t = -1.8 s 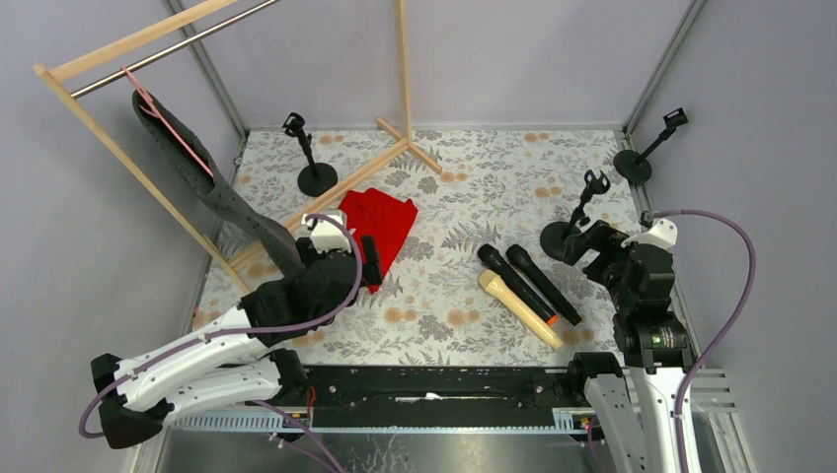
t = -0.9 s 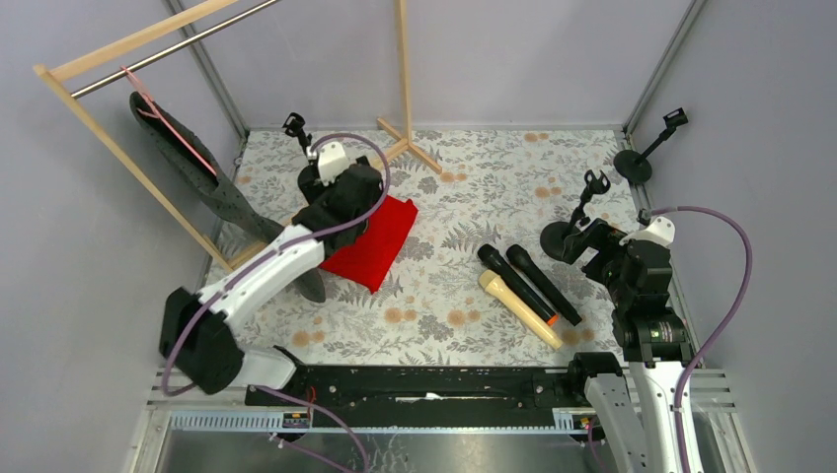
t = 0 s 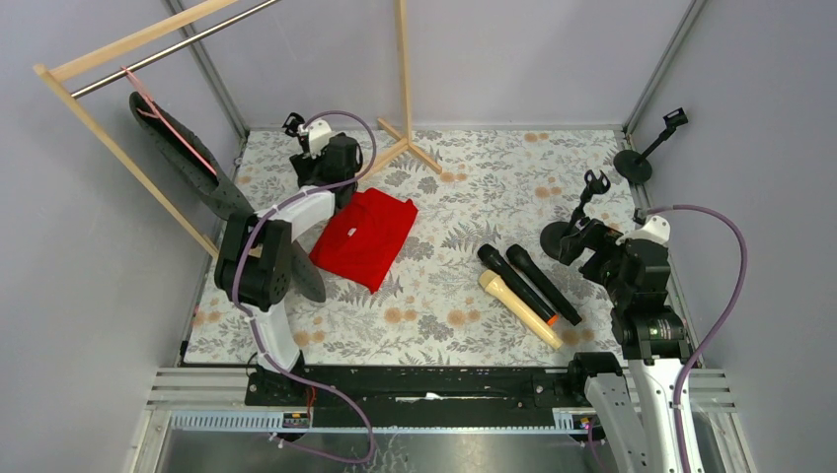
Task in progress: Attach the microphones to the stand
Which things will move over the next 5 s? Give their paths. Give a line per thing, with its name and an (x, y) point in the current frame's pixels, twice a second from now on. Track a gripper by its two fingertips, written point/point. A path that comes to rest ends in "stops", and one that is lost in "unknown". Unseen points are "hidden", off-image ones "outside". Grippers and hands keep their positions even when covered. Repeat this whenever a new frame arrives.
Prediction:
black microphone stand with round base: (310, 159) (310, 159) (310, 159) (311, 157) (315, 149) (321, 135) (376, 171) (418, 253) (427, 292) (422, 294) (420, 293)
dark grey garment on pink hanger: (217, 193) (212, 187) (208, 181) (207, 179) (209, 183) (214, 196) stops
robot's left gripper: (306, 175)/(337, 159) (299, 157)/(327, 144) (292, 154)/(315, 144) (300, 148)/(309, 145) (306, 145)/(314, 143) (313, 119)/(321, 118) (378, 154)/(387, 156) (431, 234)/(436, 240) (436, 284)/(439, 292) (429, 280)/(433, 288) (429, 281)/(433, 289)
robot's right gripper: (564, 239)/(599, 255) (559, 240)/(594, 254) (558, 240)/(593, 254) (558, 240)/(593, 254) (558, 240)/(593, 254) (559, 240)/(593, 254) (561, 237)/(596, 252) (558, 237)/(594, 246) (519, 260)/(550, 263) (483, 276)/(516, 266) (489, 286)/(510, 274)

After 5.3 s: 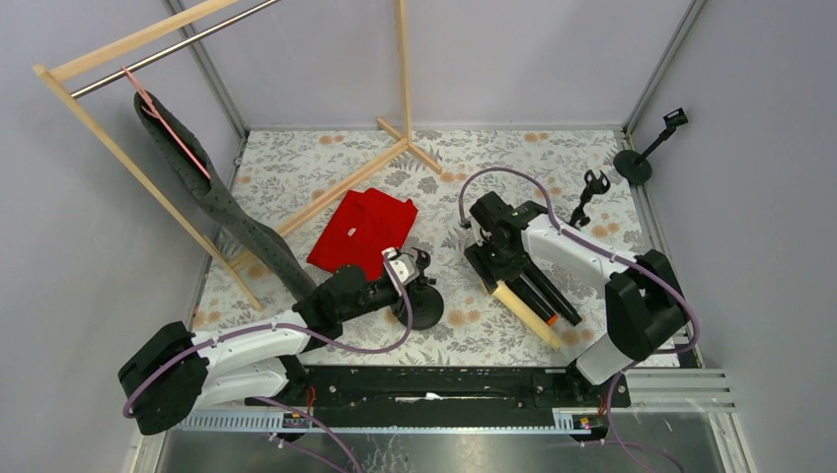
cream microphone: (519, 308) (519, 308) (496, 292) (478, 279) (480, 281) (480, 284) (479, 282) (481, 264) (484, 250) (488, 252) (493, 239)
robot's left gripper: (428, 280)/(433, 287) (427, 278)/(431, 285) (425, 277)/(430, 285) (422, 278)/(427, 285) (420, 280)/(425, 287) (420, 279)/(425, 287) (420, 280)/(424, 287) (428, 277)/(432, 284) (428, 260)/(446, 285) (422, 267)/(440, 289) (419, 259)/(436, 278)
robot's right gripper: (490, 291)/(509, 279) (490, 293)/(505, 283) (471, 278)/(486, 268) (442, 259)/(464, 244) (454, 274)/(477, 259) (460, 281)/(477, 269) (463, 274)/(473, 267) (461, 243)/(474, 237) (473, 239)/(486, 234) (473, 238)/(486, 233) (479, 225)/(492, 221)

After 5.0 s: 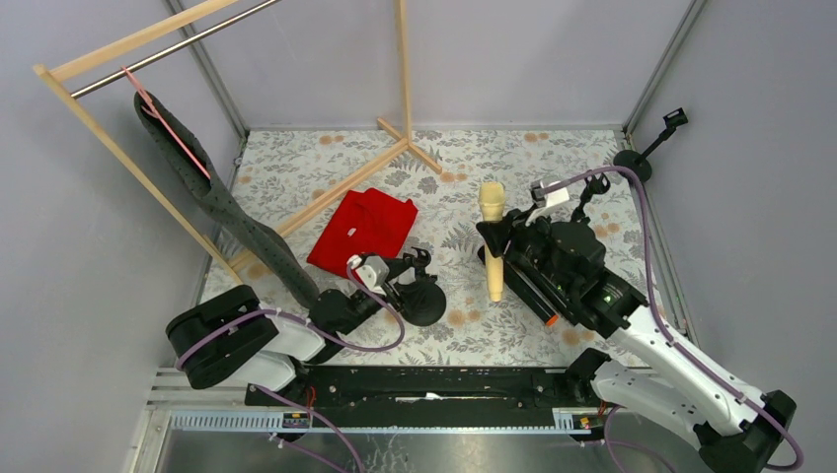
black microphone stand with round base: (422, 291) (422, 291) (426, 293) (434, 299) (441, 304) (446, 310) (448, 311) (449, 313) (449, 317) stops
cream microphone: (493, 238) (492, 235) (490, 235) (482, 233) (473, 229) (464, 226) (461, 228) (456, 230) (456, 236) (455, 243) (462, 249)
robot's left gripper: (419, 259)/(435, 277) (426, 252)/(439, 267) (434, 258)/(440, 265) (446, 264)/(451, 271) (450, 264)/(454, 270) (452, 265)/(456, 271) (453, 265)/(456, 271) (454, 268)/(457, 274) (455, 272)/(458, 277) stops
robot's right gripper: (480, 223)/(493, 218) (479, 222)/(491, 217) (478, 224)/(489, 217) (467, 228)/(476, 214) (465, 230)/(470, 210) (451, 229)/(455, 209) (448, 230)/(452, 210) (440, 233)/(444, 213) (437, 239)/(441, 220) (441, 245)/(446, 226) (446, 253)/(452, 234)

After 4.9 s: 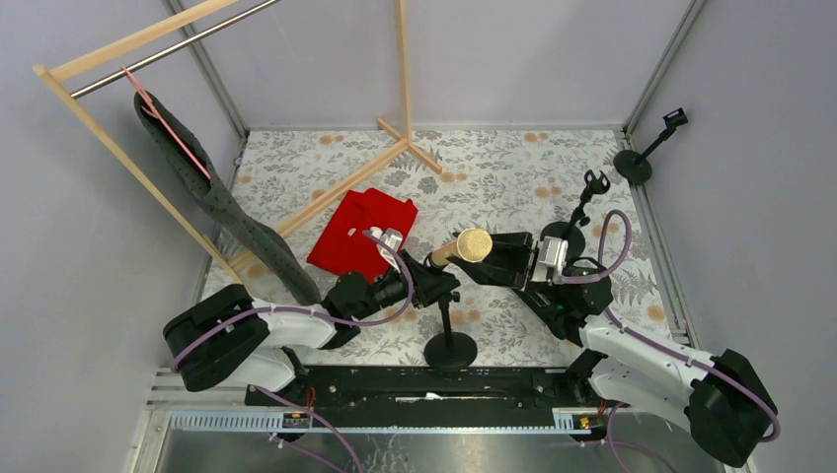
black microphone stand with round base: (447, 323) (446, 321) (446, 321) (447, 319) (446, 319) (441, 324) (435, 325) (435, 325) (435, 324) (444, 309) (435, 289)
cream microphone: (462, 250) (466, 248) (468, 246) (469, 243) (466, 239) (463, 238) (459, 242) (454, 244) (458, 247) (439, 242) (454, 247)
robot's left gripper: (457, 275)/(460, 279) (455, 274)/(459, 278) (457, 276)/(461, 281) (461, 271)/(465, 275) (458, 269)/(463, 272) (458, 277)/(463, 281) (458, 283)/(463, 287) (457, 282)/(463, 287) (461, 285)/(465, 291) (456, 262)/(459, 272) (458, 257)/(464, 266)
robot's right gripper: (446, 252)/(452, 234) (449, 250)/(455, 233) (452, 249)/(459, 233) (455, 245)/(463, 229) (449, 240)/(457, 226) (447, 238)/(455, 225) (441, 249)/(448, 237) (435, 254)/(442, 243) (440, 255)/(447, 243) (450, 266)/(468, 227) (472, 275)/(496, 244)

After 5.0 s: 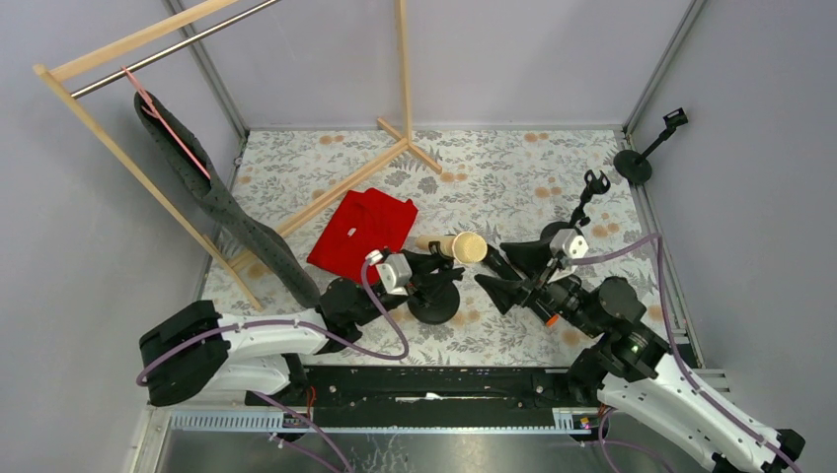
black microphone stand with round base: (434, 287) (429, 284) (426, 284) (426, 284) (426, 284) (427, 286) (428, 283) (433, 267) (439, 245) (446, 214) (452, 204)
cream microphone: (455, 247) (459, 247) (466, 264) (466, 268) (467, 271) (467, 267) (464, 259) (453, 237) (452, 216) (453, 182) (461, 168)
robot's left gripper: (459, 257)/(464, 266) (458, 254)/(464, 264) (457, 264)/(462, 274) (457, 266)/(460, 276) (456, 269)/(460, 279) (455, 262)/(460, 272) (454, 253)/(463, 266) (436, 233)/(464, 266) (404, 245)/(434, 269) (401, 272)/(430, 288) (398, 272)/(427, 289)
robot's right gripper: (475, 273)/(499, 244) (514, 245)/(549, 238) (481, 215)/(518, 206) (441, 260)/(474, 249) (443, 270)/(459, 264) (443, 265)/(458, 258) (443, 258)/(458, 251) (434, 236)/(451, 228) (434, 214)/(452, 206) (437, 172)/(455, 167) (445, 165)/(463, 161)

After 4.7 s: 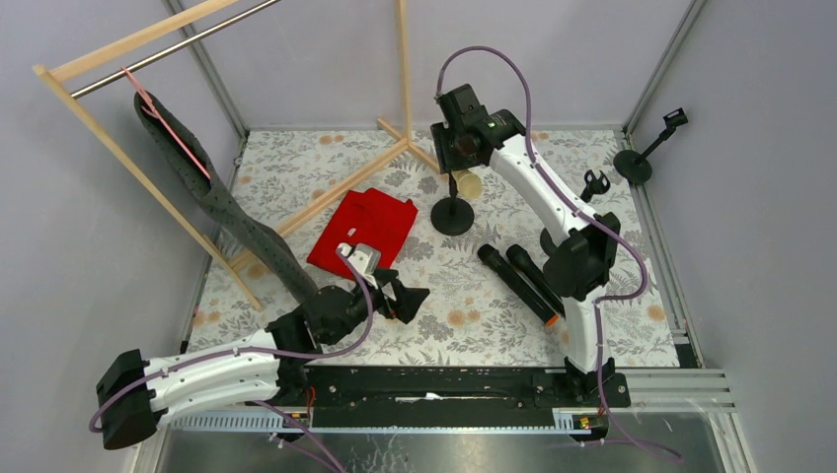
robot's right gripper: (445, 168)/(462, 164) (439, 162)/(466, 156) (463, 152)/(498, 143) (565, 158)/(612, 165) (577, 184)/(621, 195) (555, 214)/(594, 224) (494, 254)/(525, 253) (484, 257)/(513, 252) (485, 268)/(509, 262) (486, 271)/(501, 267) (488, 274)/(504, 270)

